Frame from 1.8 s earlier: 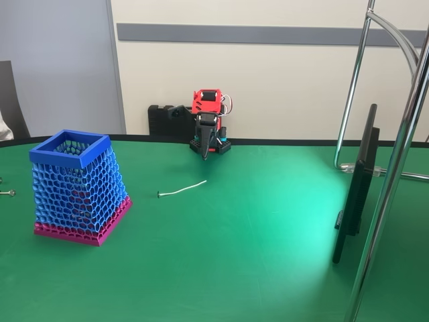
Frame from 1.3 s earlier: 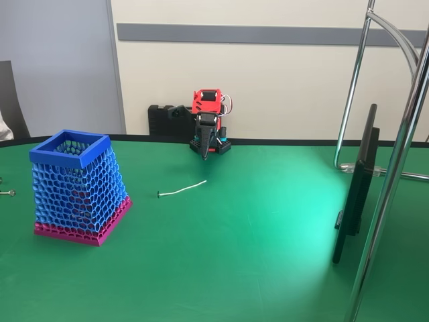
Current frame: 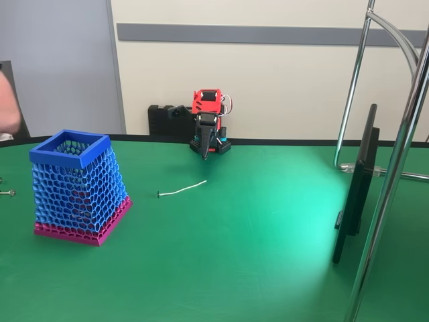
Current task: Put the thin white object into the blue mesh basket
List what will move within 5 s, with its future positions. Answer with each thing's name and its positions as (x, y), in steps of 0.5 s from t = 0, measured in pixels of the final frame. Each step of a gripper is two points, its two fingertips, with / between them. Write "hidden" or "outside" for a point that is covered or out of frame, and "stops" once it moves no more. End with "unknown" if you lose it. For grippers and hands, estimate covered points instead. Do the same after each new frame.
gripper: (204, 161)/(204, 161) (204, 161)/(204, 161) (203, 162)/(203, 162) (193, 156)/(193, 156) (186, 153)/(186, 153) (175, 162)/(175, 162) (163, 169)/(163, 171) (164, 186)/(168, 189) (165, 192)/(170, 196) (163, 194)/(168, 198) (162, 195)/(166, 199)

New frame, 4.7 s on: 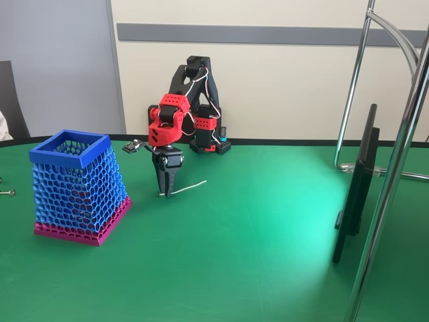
thin white cable: (182, 189) (182, 189) (180, 188) (178, 186) (154, 165) (130, 144) (110, 135) (93, 133) (88, 139) (96, 149) hidden
gripper: (163, 195)/(167, 198) (161, 195)/(165, 198) (159, 195)/(162, 198) (158, 194)/(159, 195) (148, 190)/(149, 191) (116, 138)/(116, 138) (76, 40)/(77, 40) (58, 66)/(58, 66) (69, 111)/(72, 110) (102, 125)/(110, 123) (140, 121)/(146, 117)

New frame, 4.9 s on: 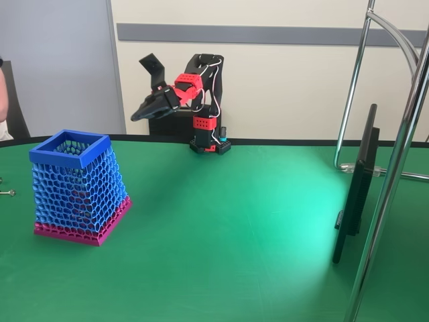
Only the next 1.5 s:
gripper: (129, 119)/(136, 115) (173, 138)/(175, 135) (196, 155)/(196, 155) (202, 161)/(202, 161)

